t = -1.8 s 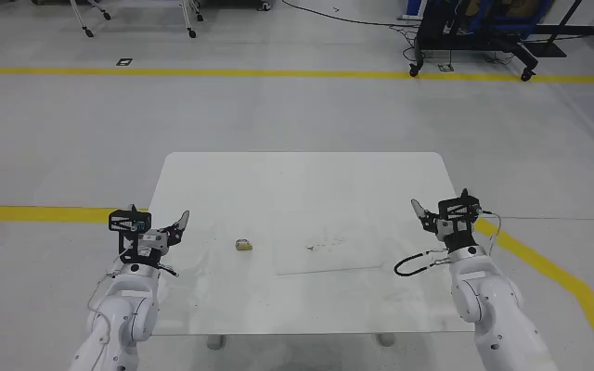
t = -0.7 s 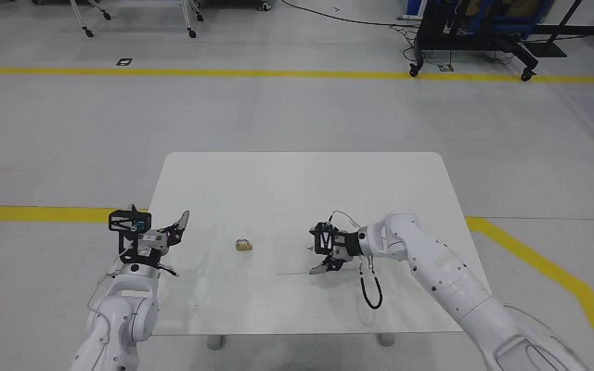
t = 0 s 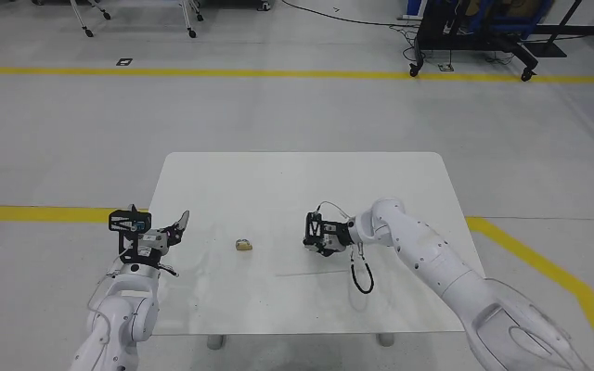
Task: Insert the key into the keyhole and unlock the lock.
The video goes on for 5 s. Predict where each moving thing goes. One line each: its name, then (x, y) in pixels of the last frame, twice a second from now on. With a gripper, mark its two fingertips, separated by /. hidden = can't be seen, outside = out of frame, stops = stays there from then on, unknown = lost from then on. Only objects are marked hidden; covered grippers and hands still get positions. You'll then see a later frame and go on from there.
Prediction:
small silver key: (308, 248) (307, 238) (310, 240) (310, 240) (312, 234) (321, 228) (324, 213) (316, 206) (296, 203) (282, 208) (277, 208)
robot's left gripper: (135, 207)/(194, 214) (135, 207)/(194, 214) (154, 201)/(213, 218) (253, 210)/(286, 254) (259, 214)/(285, 256) (254, 204)/(287, 242) (225, 194)/(261, 216) (254, 208)/(261, 234) (263, 208)/(250, 227) (277, 214)/(274, 224) (272, 209)/(270, 216)
robot's right gripper: (305, 249)/(305, 248) (307, 241)/(307, 241) (310, 242)/(310, 242) (310, 242)/(310, 242) (310, 242)/(310, 242) (325, 225)/(326, 225) (326, 208)/(326, 208) (324, 201)/(324, 201) (297, 196)/(297, 196) (282, 202)/(282, 202) (276, 203)/(276, 203)

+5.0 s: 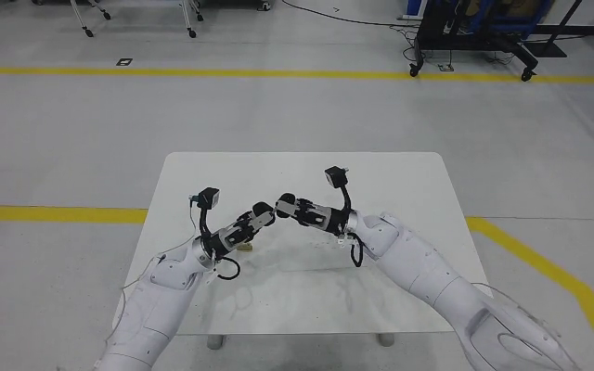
small silver key: (277, 208) (277, 207) (276, 206) (284, 219) (292, 233) (295, 238) (296, 239) (313, 230) (317, 227) stops
robot's left gripper: (272, 209)/(270, 216) (274, 213)/(274, 213) (272, 211)/(272, 211) (275, 218)/(275, 218) (288, 235)/(288, 236) (293, 241)/(293, 242) (294, 241)/(294, 242) (276, 220)/(283, 249) (279, 219)/(292, 260) (229, 216)/(252, 257) (233, 221)/(254, 258)
robot's right gripper: (276, 203)/(276, 203) (276, 203)/(276, 202) (278, 208)/(278, 198) (278, 222)/(287, 201) (295, 246)/(300, 223) (298, 238)/(299, 234) (296, 241)/(297, 241) (314, 231)/(314, 231) (320, 229)/(320, 228) stops

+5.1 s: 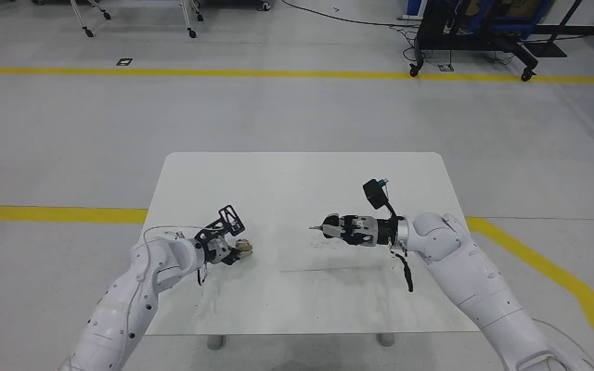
small silver key: (317, 227) (317, 227) (317, 227) (318, 223) (319, 213) (318, 205) (319, 196) (315, 183) (315, 193) (315, 203) (314, 210)
brass padlock: (243, 245) (243, 252) (245, 246) (252, 243) (266, 242) (275, 233) (278, 221) (290, 217) (290, 217) (293, 217) (297, 214)
robot's left gripper: (234, 225)/(253, 259) (246, 244)/(246, 245) (249, 237)/(249, 237) (256, 240)/(256, 241) (262, 223)/(262, 223) (282, 220)/(282, 220) (285, 217)/(285, 217) (296, 212)/(296, 212) (296, 214)/(296, 213) (300, 214)/(300, 214) (303, 212)/(303, 211)
robot's right gripper: (320, 229)/(320, 228) (320, 229)/(320, 228) (320, 229)/(320, 228) (319, 222)/(319, 222) (327, 207)/(327, 207) (320, 207)/(320, 207) (322, 202)/(322, 201) (319, 182)/(319, 182) (317, 184)/(317, 184) (316, 212)/(316, 211) (316, 206)/(316, 206)

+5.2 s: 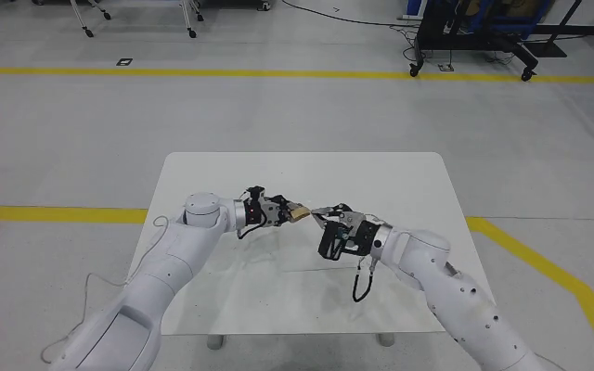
small silver key: (313, 212) (311, 226) (309, 226) (307, 226) (308, 226) (309, 225) (307, 226) (303, 225) (304, 219) (306, 212) (306, 210)
brass padlock: (298, 212) (296, 210) (298, 213) (298, 216) (299, 218) (299, 217) (299, 217) (296, 210) (292, 200) stops
robot's left gripper: (303, 207)/(303, 207) (301, 204)/(301, 204) (302, 209)/(303, 208) (303, 212)/(304, 212) (303, 214)/(303, 214) (303, 214)/(303, 213) (303, 213)/(303, 213) (301, 205)/(301, 205) (293, 192)/(293, 192) stops
robot's right gripper: (311, 213)/(311, 212) (312, 229)/(312, 228) (310, 229)/(310, 229) (310, 226)/(310, 226) (313, 223)/(313, 223) (315, 223)/(315, 222) (312, 224)/(312, 224) (308, 223)/(308, 222) (312, 218)/(312, 218) (305, 216)/(305, 215) (307, 212)/(308, 211)

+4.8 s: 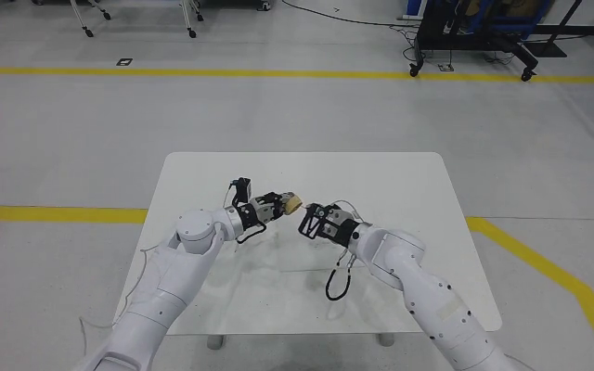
small silver key: (306, 208) (305, 214) (304, 215) (308, 214) (308, 219) (309, 216) (310, 218) (313, 223) (310, 227) stops
brass padlock: (291, 202) (293, 204) (290, 206) (295, 214) (295, 215) (297, 217) stops
robot's left gripper: (295, 197)/(295, 196) (296, 197)/(296, 197) (297, 199)/(297, 199) (303, 210)/(303, 210) (304, 209)/(304, 209) (304, 211)/(305, 211) (306, 213)/(306, 213) (300, 208)/(300, 208) (302, 214)/(302, 214) stops
robot's right gripper: (307, 211)/(307, 210) (308, 217)/(309, 217) (303, 220)/(303, 219) (310, 216)/(310, 216) (309, 220)/(309, 220) (310, 220)/(310, 220) (311, 220)/(311, 219) (324, 216)/(324, 216) (312, 229)/(312, 229) stops

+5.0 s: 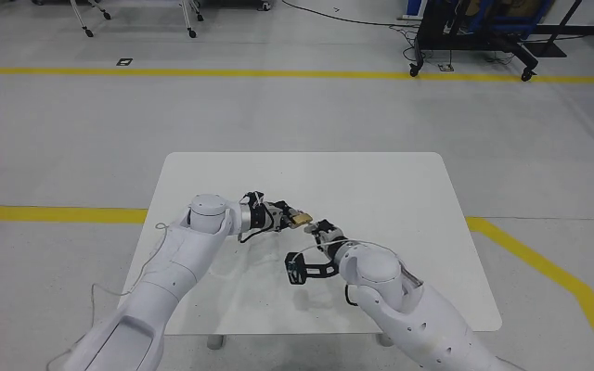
small silver key: (307, 225) (305, 226) (303, 225) (303, 223) (303, 220) (302, 212) (304, 218) (309, 217) (308, 209) stops
brass padlock: (301, 217) (299, 218) (299, 218) (298, 217) (297, 215) (296, 206) (299, 211) (304, 211) (300, 206) stops
robot's left gripper: (303, 214)/(303, 214) (303, 215)/(303, 214) (304, 215)/(304, 215) (304, 215)/(304, 215) (302, 213)/(303, 213) (298, 201)/(298, 200) (303, 205)/(303, 204) (304, 210)/(304, 209) (295, 197)/(295, 196) (295, 199)/(295, 199) (297, 201)/(297, 201)
robot's right gripper: (312, 226)/(311, 225) (311, 226)/(311, 226) (304, 227)/(304, 227) (306, 240)/(302, 211) (306, 255)/(309, 205) (302, 263)/(311, 216) (302, 231)/(303, 231) (301, 225)/(301, 224) (308, 229)/(312, 214) (320, 228)/(328, 200) (314, 221)/(318, 205)

